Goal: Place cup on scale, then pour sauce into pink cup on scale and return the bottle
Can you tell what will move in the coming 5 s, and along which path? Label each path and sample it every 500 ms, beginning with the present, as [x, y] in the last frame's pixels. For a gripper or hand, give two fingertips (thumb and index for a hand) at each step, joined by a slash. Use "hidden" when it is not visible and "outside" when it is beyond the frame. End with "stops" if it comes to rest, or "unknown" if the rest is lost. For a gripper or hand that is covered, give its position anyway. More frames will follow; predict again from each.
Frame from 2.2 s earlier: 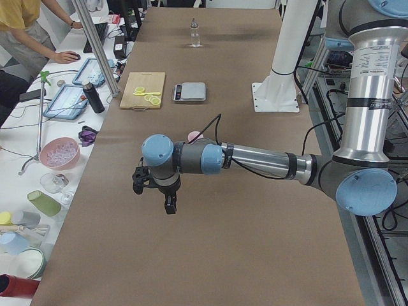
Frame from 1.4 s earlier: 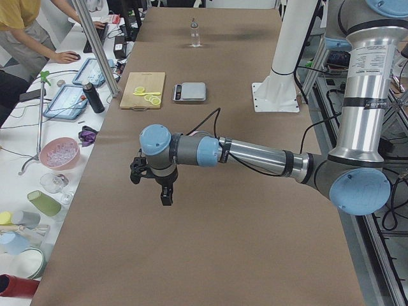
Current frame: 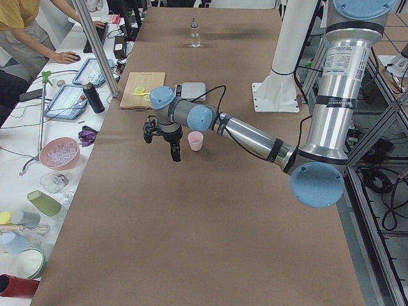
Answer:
human hand on the right: [99, 27]/[105, 25] [100, 27]/[105, 25] [100, 27]/[106, 25] [100, 27]/[106, 25] [100, 27]/[106, 25] [100, 27]/[106, 25] [100, 28]/[106, 26] [100, 28]/[106, 26] [100, 27]/[106, 25] [95, 30]/[101, 29] [87, 35]/[93, 34]
robot's left gripper: [178, 161]/[178, 144] [182, 154]/[180, 139] [183, 150]/[181, 136] [189, 146]/[185, 132] [194, 143]/[189, 129] [196, 148]/[192, 134] [197, 149]/[193, 135] [198, 148]/[194, 135] [199, 148]/[195, 136] stops
robot's right gripper: [209, 8]/[208, 3] [208, 11]/[205, 6] [209, 14]/[205, 10] [209, 15]/[205, 11] [205, 18]/[199, 13] [204, 21]/[198, 16] [202, 23]/[195, 19] [201, 25]/[194, 21] [203, 27]/[196, 24] [202, 29]/[195, 26] [200, 31]/[193, 27]

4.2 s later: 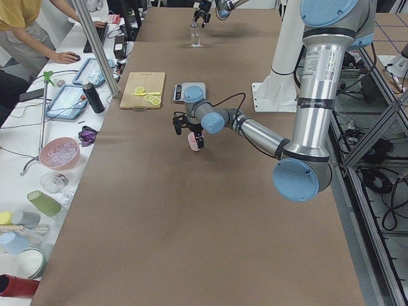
pink cup: [196, 141] [196, 141] [196, 141] [196, 141] [196, 141] [195, 137] [195, 133] [194, 125] [191, 111] [188, 98] [187, 86]
human hand on the right: [99, 27]/[106, 25] [92, 32]/[98, 31] [84, 36]/[90, 37] [80, 39]/[86, 39] [79, 39]/[86, 38] [77, 40]/[84, 40] [74, 42]/[81, 42] stops
robot's left gripper: [200, 148]/[196, 136] [200, 147]/[198, 138] [200, 147]/[197, 137] [199, 148]/[197, 139] [198, 148]/[196, 141] [198, 146]/[197, 144] [197, 142]/[197, 142] [196, 126]/[196, 126] [194, 114]/[194, 113] [190, 100]/[190, 100] [190, 88]/[190, 88]
robot's right gripper: [203, 28]/[196, 24] [202, 30]/[194, 26] [200, 31]/[192, 28] [199, 32]/[192, 29] [201, 35]/[194, 32] [200, 37]/[193, 34] [200, 37]/[192, 34] [199, 37]/[192, 34] [198, 37]/[192, 34] [196, 37]/[191, 34] [194, 37]/[189, 34]

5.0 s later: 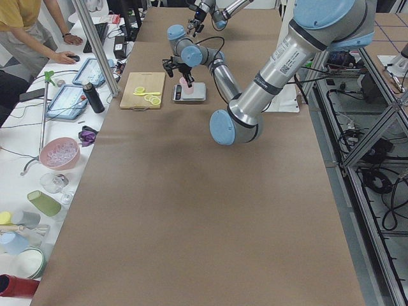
reacher tool with green handle: [43, 122] [43, 122] [43, 122] [43, 122] [43, 122] [43, 122] [43, 122] [43, 122] [43, 122] [42, 122] [30, 117]
human hand on the left: [69, 54]/[75, 55] [61, 51]/[65, 54] [52, 49]/[55, 53] [43, 46]/[45, 52] [41, 46]/[44, 52] [42, 46]/[45, 53] [43, 47]/[47, 53] [40, 49]/[43, 56] [45, 55]/[45, 64] [49, 59]/[46, 70] [35, 55]/[32, 63]
human hand on the right: [71, 43]/[80, 44] [69, 36]/[76, 37] [67, 28]/[72, 31] [65, 20]/[68, 24] [63, 21]/[67, 24] [63, 21]/[67, 24] [63, 22]/[66, 25] [56, 24]/[61, 27] [51, 22]/[56, 25] [47, 21]/[51, 24] [46, 22]/[51, 25]
robot's left gripper: [190, 88]/[190, 87] [191, 80]/[191, 79] [189, 80]/[189, 80] [191, 81]/[191, 81] [193, 82]/[193, 81] [193, 82]/[193, 81] [195, 84]/[192, 79] [196, 84]/[190, 75] [195, 88]/[190, 78] [187, 100]/[184, 88] [173, 119]/[174, 106]
robot's right gripper: [194, 37]/[189, 34] [194, 37]/[189, 34] [192, 37]/[187, 35] [189, 37]/[183, 34] [190, 40]/[184, 36] [193, 46]/[186, 42] [193, 50]/[186, 45] [192, 52]/[185, 46] [192, 54]/[185, 48] [193, 56]/[185, 50] [191, 61]/[184, 55]

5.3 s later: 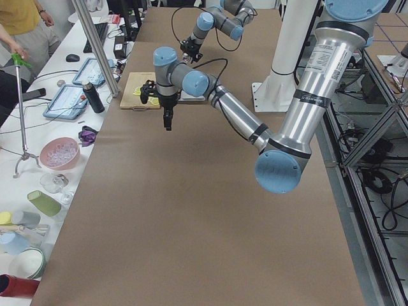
clear glass sauce bottle: [187, 56] [192, 57] [194, 57] [195, 57] [195, 58] [194, 59] [193, 60] [193, 62] [194, 64] stops
reacher tool with green handle: [22, 115] [10, 19] [18, 7] [28, 6] [32, 7] [33, 8] [34, 9] [35, 9] [36, 8] [36, 7] hidden
human hand on the left: [26, 52]/[24, 59] [15, 19]/[20, 26] [24, 14]/[29, 20] [35, 13]/[40, 19] [39, 13]/[43, 19] [39, 14]/[43, 20] [38, 16]/[43, 20] [39, 15]/[43, 20] [40, 15]/[44, 19] [40, 14]/[45, 18] outside
human hand on the right: [46, 23]/[50, 25] [54, 5]/[58, 7] outside outside outside outside outside outside outside outside outside
robot's left gripper: [169, 130]/[171, 116] [166, 152]/[171, 136] [169, 179]/[174, 161] [171, 201]/[177, 181] [176, 211]/[181, 190] [177, 211]/[182, 190] stops
robot's right gripper: [192, 63]/[184, 57] [196, 62]/[188, 56] [201, 62]/[193, 56] [201, 62]/[193, 56] [195, 63]/[187, 56] [194, 64]/[186, 58] [195, 65]/[187, 59] [197, 64]/[189, 58] stops

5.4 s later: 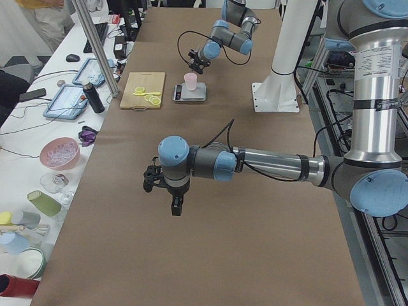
clear glass sauce bottle: [194, 65] [195, 61] [196, 56] [191, 48] [188, 41] [188, 36] [189, 33] [190, 30] [192, 28] stops
robot's right gripper: [200, 64]/[192, 58] [200, 63]/[192, 57] [199, 61]/[191, 54] [196, 55]/[188, 48] [191, 49]/[184, 43] [190, 43]/[183, 37] [188, 37]/[182, 33] [191, 32]/[185, 28] [193, 30]/[188, 27] stops

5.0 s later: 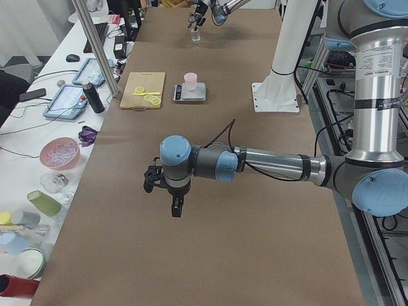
human hand on the left: outside [157, 3]/[157, 6] [151, 4]/[150, 7] [145, 4]/[143, 8] outside outside outside outside outside outside outside
human hand on the right: outside [171, 3]/[170, 6] [176, 3]/[175, 6] [183, 4]/[181, 6] [178, 4]/[175, 6] [172, 3]/[169, 5] [168, 3]/[165, 5] outside outside outside outside
robot's right gripper: [195, 31]/[190, 28] [195, 32]/[189, 29] [195, 34]/[190, 32] [195, 35]/[189, 33] [195, 36]/[189, 33] [198, 36]/[190, 32] [201, 34]/[193, 31] [202, 28]/[195, 26] [200, 16]/[195, 16] [195, 11]/[193, 10] [190, 6]/[190, 4]

